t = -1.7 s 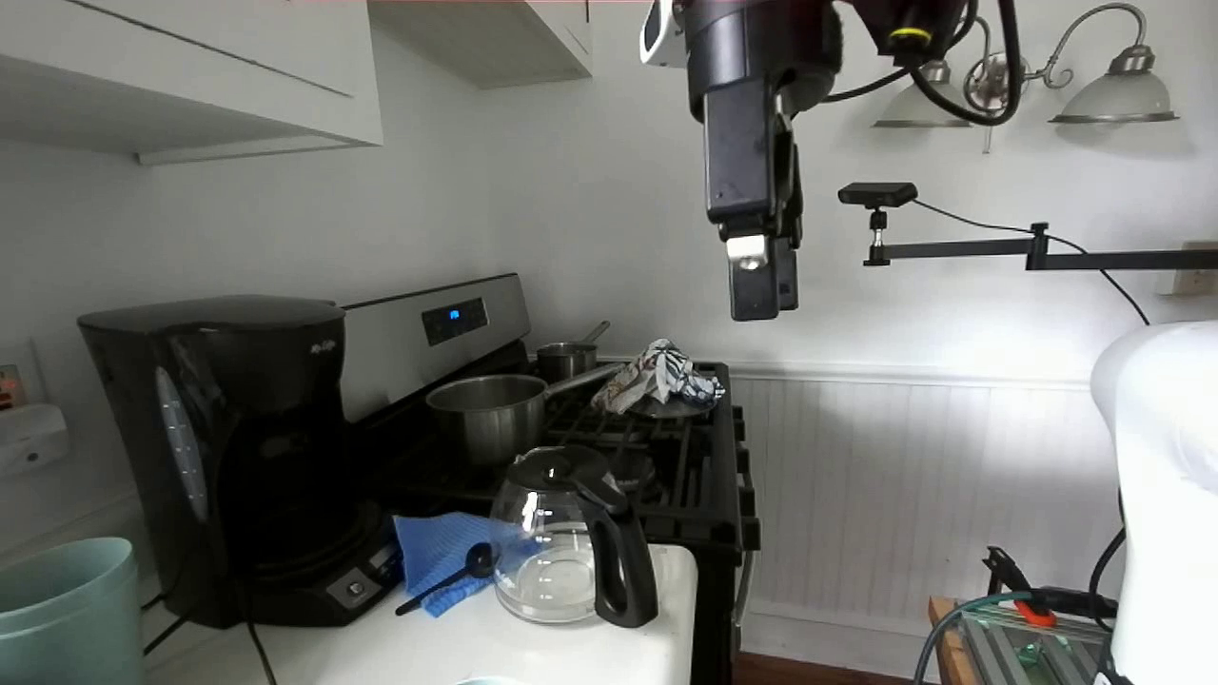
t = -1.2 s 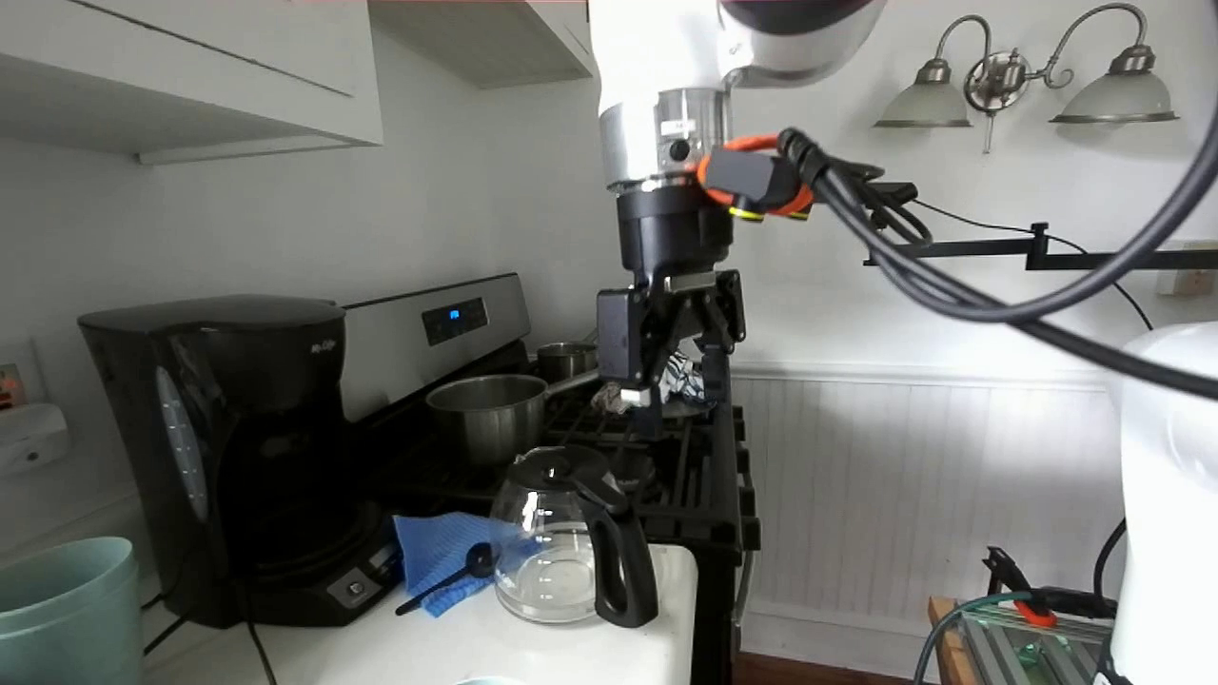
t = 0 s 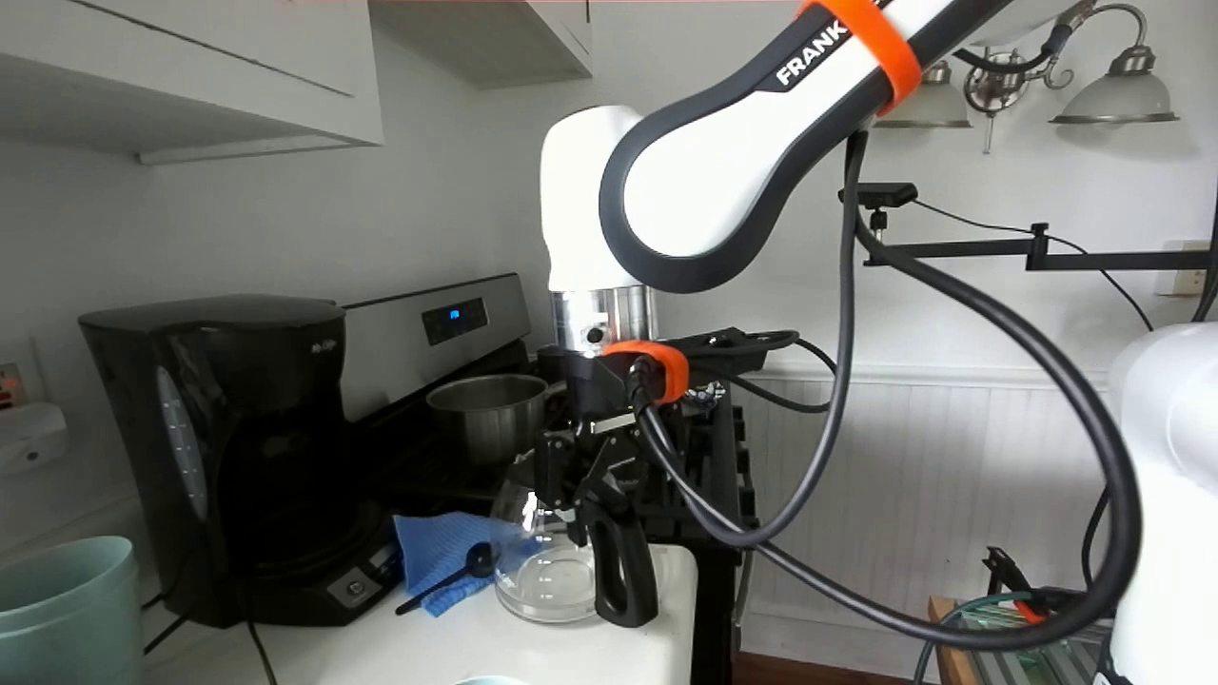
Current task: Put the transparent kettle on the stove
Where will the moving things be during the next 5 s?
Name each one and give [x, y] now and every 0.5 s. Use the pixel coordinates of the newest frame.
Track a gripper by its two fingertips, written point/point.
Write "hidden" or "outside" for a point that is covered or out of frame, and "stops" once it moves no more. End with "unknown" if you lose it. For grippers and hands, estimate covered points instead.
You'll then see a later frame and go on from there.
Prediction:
glass kettle with black handle: [567, 537] [567, 537] [567, 537] [567, 537] [567, 537] [568, 535] [569, 533] [564, 526] [561, 513] [561, 499] [570, 482]
gripper: [656, 505]/[582, 539] [649, 505]/[580, 534] [641, 515]/[580, 536] [634, 520]/[587, 536] [629, 523]/[592, 535] [624, 524]/[596, 533] [621, 523]/[593, 532] [614, 516]/[586, 524] [607, 509]/[578, 516] [604, 494]/[575, 499] [608, 483]/[579, 487]

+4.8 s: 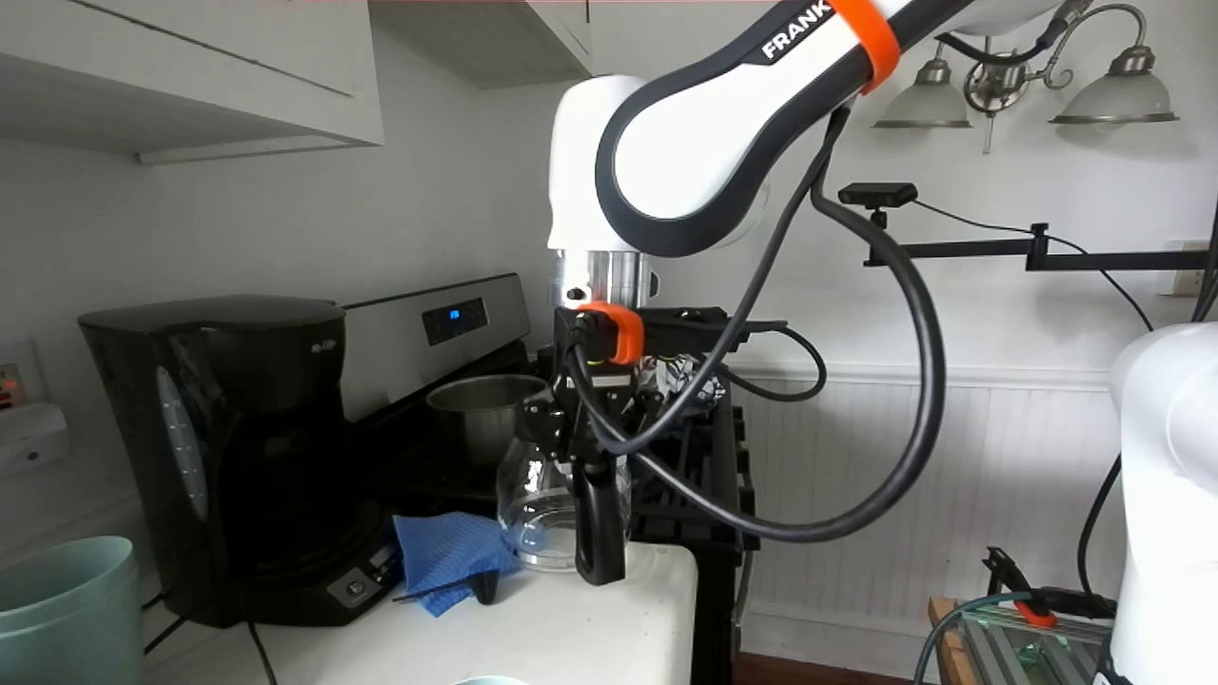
glass kettle with black handle: [563, 491] [579, 469] [603, 451] [630, 434] [632, 441] [632, 438] [642, 426] [640, 417] [639, 412] stops
gripper: [605, 488]/[576, 493] [614, 467]/[585, 469] [632, 444]/[606, 445] [654, 429]/[629, 429] [656, 435]/[631, 435] [654, 432]/[629, 432] [660, 420]/[637, 418] [654, 411]/[632, 409] [653, 405]/[632, 402] [660, 403]/[629, 400] [677, 395]/[619, 389]

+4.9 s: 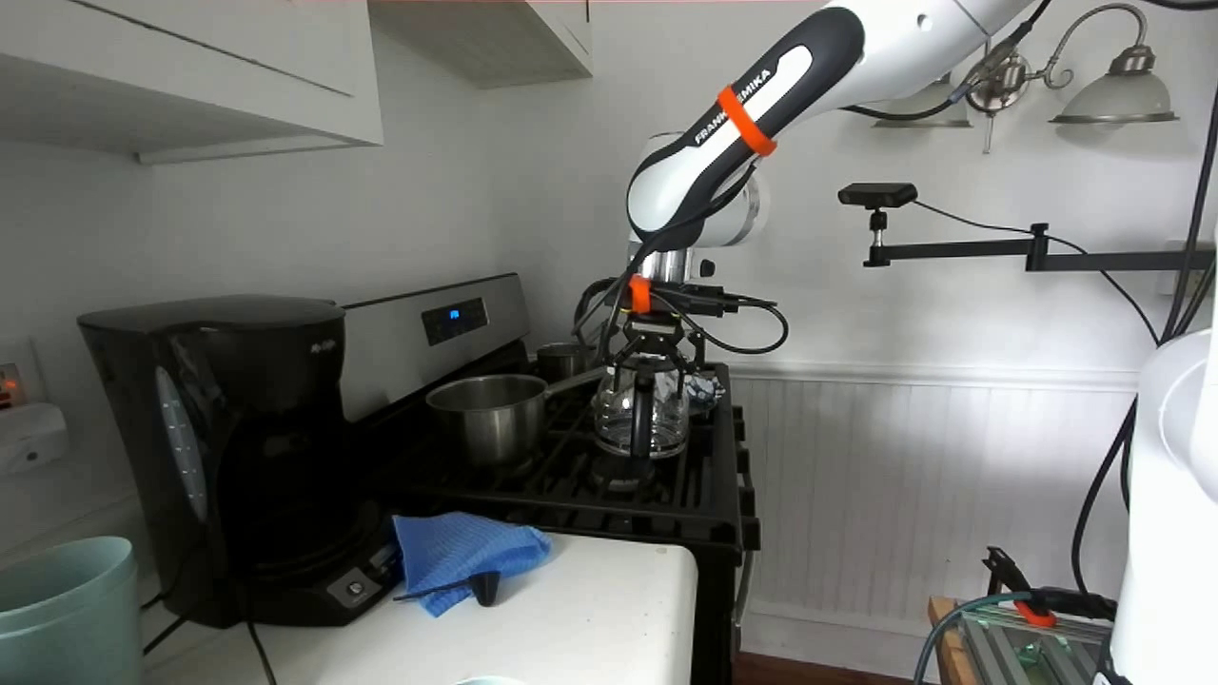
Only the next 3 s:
gripper: [676, 397]/[621, 391] [687, 376]/[629, 374] [703, 324]/[644, 327] [653, 366]/[596, 356] [626, 369]/[571, 352] [666, 331]/[609, 324] [726, 269]/[665, 272]

